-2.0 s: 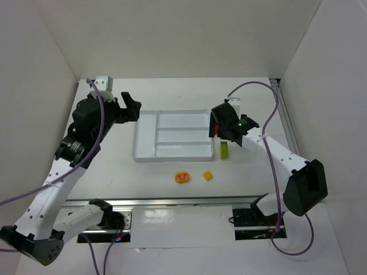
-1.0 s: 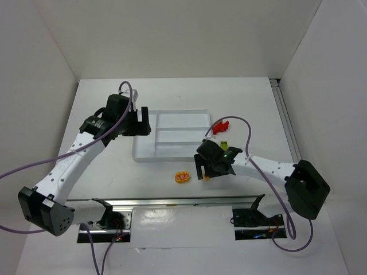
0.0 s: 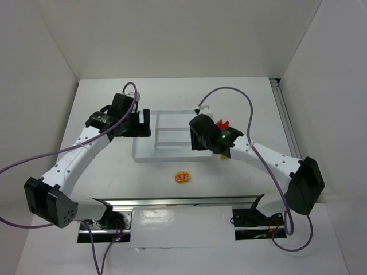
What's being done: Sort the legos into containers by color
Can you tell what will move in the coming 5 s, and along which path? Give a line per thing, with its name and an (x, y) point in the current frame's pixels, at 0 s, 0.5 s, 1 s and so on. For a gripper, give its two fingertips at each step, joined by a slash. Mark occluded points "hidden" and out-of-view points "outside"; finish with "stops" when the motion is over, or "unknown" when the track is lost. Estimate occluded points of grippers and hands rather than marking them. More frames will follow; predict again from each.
yellow-orange patterned oval brick: (182, 177) (182, 177) (182, 177) (182, 177) (182, 177) (182, 177) hidden hidden (171, 120) stops
robot's left gripper: (130, 133)/(150, 133) (126, 147)/(146, 146) (126, 149)/(145, 147) (120, 141)/(140, 139) (120, 141)/(141, 139) (121, 140)/(142, 138) (126, 138)/(145, 136) (125, 139)/(145, 137) (122, 140)/(143, 138) (125, 138)/(145, 138) (134, 137)/(153, 137)
robot's right gripper: (193, 144)/(201, 143) (188, 113)/(194, 112) (182, 116)/(198, 115) (181, 149)/(198, 142) (177, 183)/(192, 172) (177, 181)/(188, 174) (171, 136)/(184, 132) (175, 118)/(186, 116) (175, 117)/(191, 115) (224, 124)/(241, 128) (223, 137)/(241, 141)

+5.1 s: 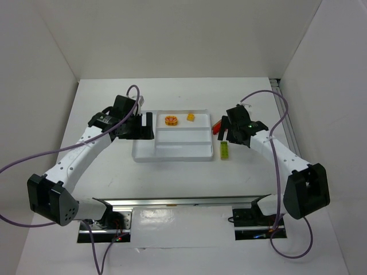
long lime green brick: (224, 147) (224, 147) (224, 147) hidden (212, 130) (197, 119) (191, 118) (188, 120) (186, 121) (187, 120) (193, 117)
small lime green brick: (224, 155) (224, 155) (224, 155) (223, 151) (214, 138) (200, 131) (195, 131) (192, 132) (191, 133) (192, 132) (197, 129)
long yellow brick: hidden hidden hidden hidden (209, 135) (192, 128) (187, 128) (185, 129) (183, 131) (181, 130) (177, 128)
robot's left gripper: (134, 136)/(153, 136) (134, 137)/(153, 136) (137, 135)/(155, 133) (137, 135)/(156, 133) (163, 126)/(175, 128) (178, 120)/(182, 125) (183, 123)/(185, 129) (187, 126)/(187, 132) (186, 128)/(186, 131) (181, 126)/(181, 128) (175, 123)/(177, 125)
robot's right gripper: (223, 138)/(241, 141) (221, 141)/(238, 143) (219, 147)/(233, 148) (222, 150)/(228, 150) (210, 125)/(215, 125) (196, 123)/(198, 121) (191, 123)/(192, 122) (188, 125)/(189, 124) (186, 126)/(188, 125) (188, 124)/(191, 122) (191, 121)/(194, 120)

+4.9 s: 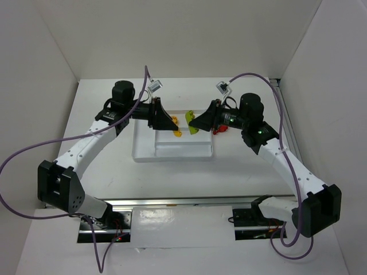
long lime green brick: (190, 117) (206, 116) (220, 118) (228, 121) hidden hidden hidden hidden hidden hidden hidden
small lime green brick: (194, 129) (208, 127) (220, 128) (228, 133) (232, 138) (231, 138) (228, 148) (216, 147) (196, 138) (197, 140) (198, 144)
long yellow brick: (177, 129) (178, 123) (183, 119) (184, 116) (183, 118) (180, 119) (180, 119) (180, 119) (180, 119) hidden hidden
robot's left gripper: (177, 125)/(178, 127) (172, 115)/(178, 114) (180, 117)/(186, 115) (181, 115)/(187, 113) (180, 117)/(185, 115) (175, 118)/(189, 115) (175, 105)/(190, 103) (159, 100)/(175, 98) (142, 97)/(159, 94) (140, 100)/(157, 97) (137, 102)/(154, 98)
robot's right gripper: (190, 122)/(192, 121) (205, 118)/(210, 118) (217, 122)/(224, 123) (227, 126)/(234, 128) (230, 130)/(237, 132) (229, 131)/(236, 132) (226, 146)/(233, 147) (208, 140)/(214, 140) (190, 134)/(196, 131) (190, 137)/(195, 133) (188, 138)/(198, 129)

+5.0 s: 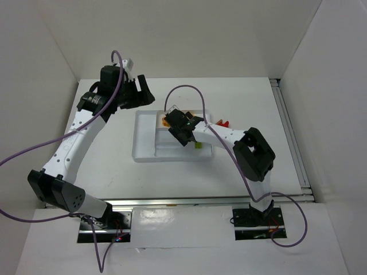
small lime green brick: (198, 144) (200, 151) (200, 151) (200, 151) (199, 148) (200, 138) (207, 133) stops
flat brown brick: (217, 124) hidden hidden hidden hidden hidden hidden (217, 124) (217, 124) hidden (208, 123)
red sloped brick: (224, 126) hidden hidden hidden hidden hidden hidden (224, 126) (224, 126) (227, 125) (216, 120)
robot's left gripper: (137, 102)/(154, 98) (136, 103)/(153, 99) (137, 103)/(153, 100) (137, 103)/(154, 100) (137, 103)/(154, 100) (138, 105)/(155, 102) (137, 105)/(153, 102) (139, 106)/(155, 104) (140, 107)/(156, 105) (160, 112)/(176, 112) (183, 105)/(195, 105)
robot's right gripper: (188, 138)/(198, 129) (193, 131)/(204, 126) (193, 150)/(206, 146) (193, 150)/(204, 147) (197, 151)/(200, 150) (195, 135)/(200, 133) (192, 129)/(204, 127) (221, 119)/(236, 124) (214, 124)/(228, 131) (222, 127)/(232, 131) (210, 122)/(220, 121)

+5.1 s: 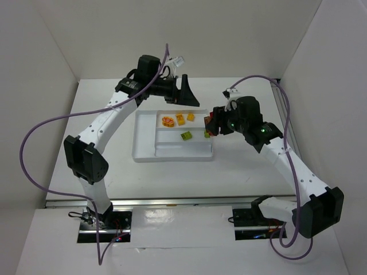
flat brown brick: (208, 123) (206, 123) (206, 123) (206, 123) hidden hidden (194, 128) (193, 127) (191, 128) (178, 123) (154, 129)
red curved brick: (211, 128) (209, 127) (209, 127) (209, 127) (213, 125) (204, 129) (198, 131) (198, 130) (199, 130) (205, 131) (211, 132)
red sloped brick: (213, 118) (210, 117) (210, 117) (209, 117) hidden hidden (201, 121) (201, 120) (202, 121) (209, 121) (215, 122)
robot's left gripper: (189, 104)/(199, 105) (196, 111)/(205, 112) (203, 119)/(210, 118) (205, 119)/(209, 119) (206, 115)/(210, 115) (192, 122)/(195, 121) (194, 121)/(195, 120) (194, 121)/(195, 121) (193, 122)/(193, 121) (179, 116)/(180, 115) (144, 127)/(151, 125)
robot's right gripper: (206, 126)/(217, 124) (205, 126)/(215, 122) (204, 126)/(214, 123) (205, 126)/(215, 122) (203, 126)/(219, 122) (214, 122)/(225, 122) (204, 123)/(211, 123) (198, 122)/(201, 121) (199, 122)/(201, 122) (206, 122)/(209, 123) (213, 123)/(217, 124)

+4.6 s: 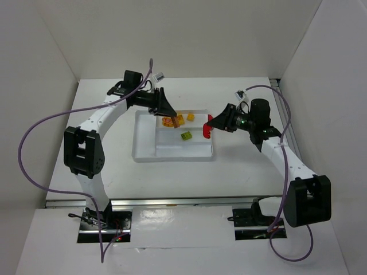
flat brown brick: (175, 121) (149, 131) (142, 138) stops
red curved brick: (206, 131) (212, 132) (213, 133) (204, 130) (197, 129) (186, 127) (175, 128) (169, 142) (172, 149) (175, 151) (176, 151)
red sloped brick: (210, 121) (216, 122) (217, 124) (207, 120) (200, 117) (202, 116) (205, 118) (202, 132) (199, 144) (197, 151) (197, 151)
robot's left gripper: (173, 116)/(176, 114) (141, 128)/(148, 127) (135, 126)/(152, 123) (177, 125)/(183, 126) (196, 128)/(198, 131) (198, 129)/(199, 129) (172, 124)/(175, 124) (167, 144)/(173, 144) (165, 149)/(173, 149) (160, 139)/(177, 140) (120, 117)/(141, 114)
robot's right gripper: (208, 122)/(212, 123) (214, 123)/(218, 124) (214, 125)/(219, 126) (201, 119)/(204, 119) (198, 119)/(199, 118) (198, 119)/(200, 118) (204, 117)/(208, 118) (198, 136)/(204, 136) (197, 143)/(204, 144) (200, 138)/(218, 139) (240, 127)/(258, 137)

